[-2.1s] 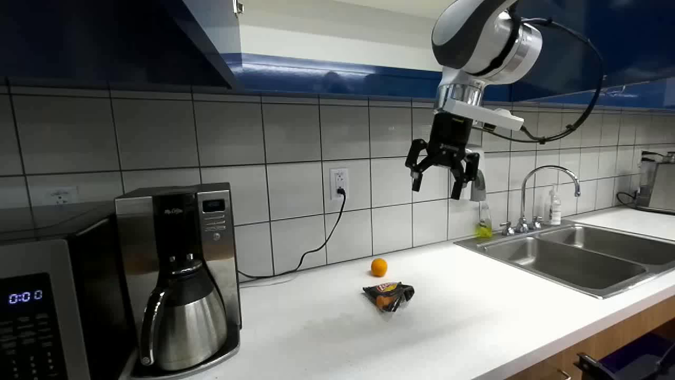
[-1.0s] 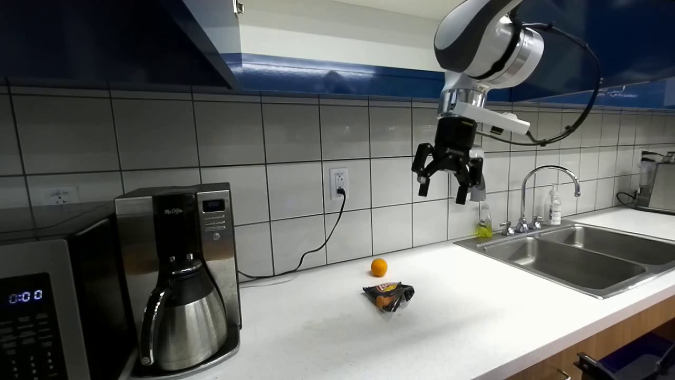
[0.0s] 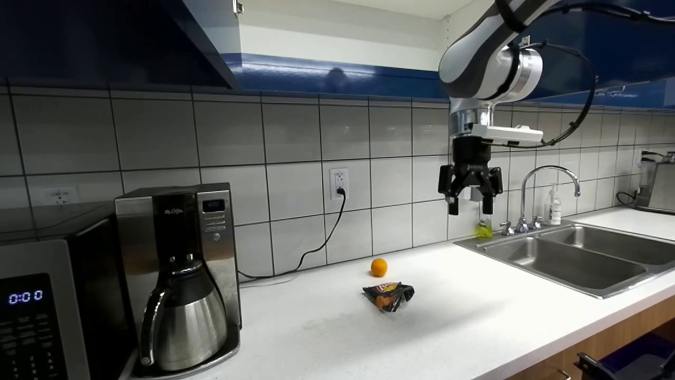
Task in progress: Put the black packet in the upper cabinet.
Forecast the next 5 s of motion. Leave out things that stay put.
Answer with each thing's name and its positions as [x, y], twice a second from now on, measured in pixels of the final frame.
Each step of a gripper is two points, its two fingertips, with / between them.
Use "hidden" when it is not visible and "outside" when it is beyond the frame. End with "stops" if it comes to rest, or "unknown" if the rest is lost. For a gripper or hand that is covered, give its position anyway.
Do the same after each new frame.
gripper: [485, 213]/[456, 215] [475, 224]/[447, 227] [470, 244]/[443, 249] [461, 260]/[434, 265] [445, 270]/[419, 275] [432, 272]/[408, 277] [421, 275]/[398, 281] [416, 278]/[393, 284] [411, 282]/[390, 287] [403, 286]/[394, 288] [398, 286]/[397, 286]

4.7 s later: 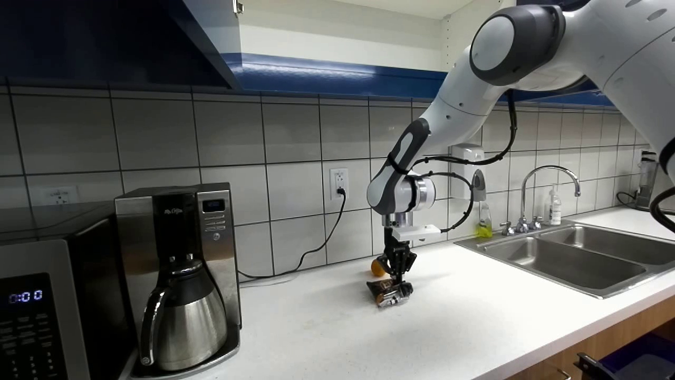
black snack packet: [390, 292] [390, 291] [389, 288] [387, 279] [385, 270] [386, 267] [388, 266] [391, 268] [400, 270] [415, 272] [422, 262]
gripper: [399, 286]/[397, 287] [398, 286]/[397, 286] [397, 282]/[396, 282] [394, 272]/[393, 272] [392, 265]/[392, 265] [393, 261]/[393, 261] [395, 259]/[395, 259] [398, 261]/[397, 261] [407, 261]/[406, 261] [423, 263]/[422, 263] [431, 254]/[430, 254]

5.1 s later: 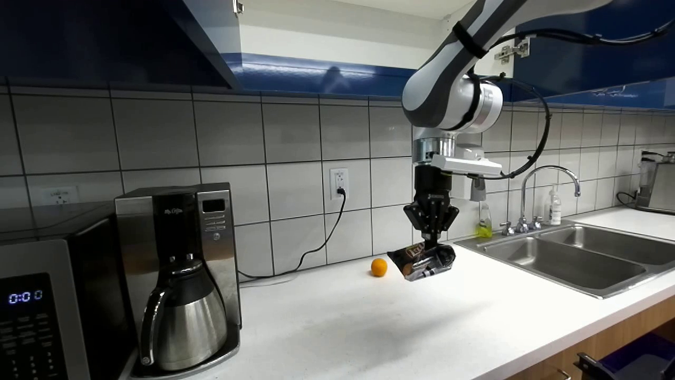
black snack packet: [423, 261] [423, 240] [421, 215] [419, 190] [416, 164] [413, 140] [411, 122] [407, 108] [402, 90] [397, 74] [392, 61]
gripper: [431, 251]/[430, 252] [432, 233]/[431, 233] [429, 208]/[428, 208] [426, 184]/[426, 184] [424, 160]/[423, 160] [420, 134]/[419, 134] [418, 116]/[417, 116] [414, 103]/[413, 103] [410, 84]/[409, 84] [405, 67]/[405, 67] [398, 52]/[397, 52]

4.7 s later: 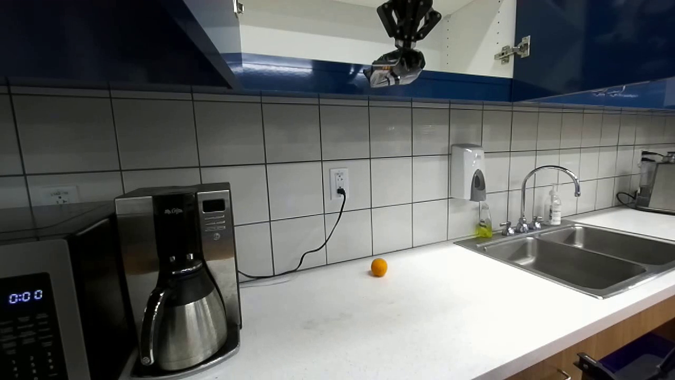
black snack packet: [395, 69] [391, 58] [386, 47] [385, 45] [381, 40] [382, 38] [382, 43] [378, 52] [377, 54] [379, 57] [380, 59]
gripper: [403, 63]/[402, 63] [396, 47]/[395, 47] [393, 38]/[393, 38] [393, 38]/[392, 38] [389, 31]/[388, 31] [390, 27]/[389, 27] [391, 36]/[390, 36] [385, 46]/[384, 46] [386, 48]/[385, 48] [389, 56]/[388, 56] [394, 59]/[384, 59]

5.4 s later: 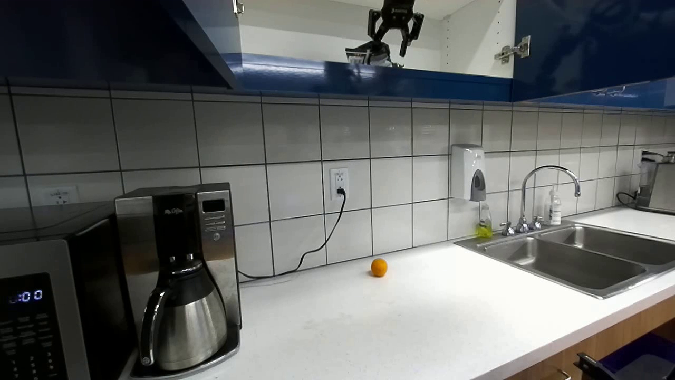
gripper: [401, 55]/[378, 55] [404, 51]/[376, 51] [403, 47]/[375, 48] [402, 41]/[374, 42] [401, 35]/[372, 36] [400, 29]/[371, 30] [406, 27]/[375, 28] [409, 31]/[377, 32] [417, 58]/[384, 59] [423, 105]/[389, 105] [433, 151]/[397, 149]

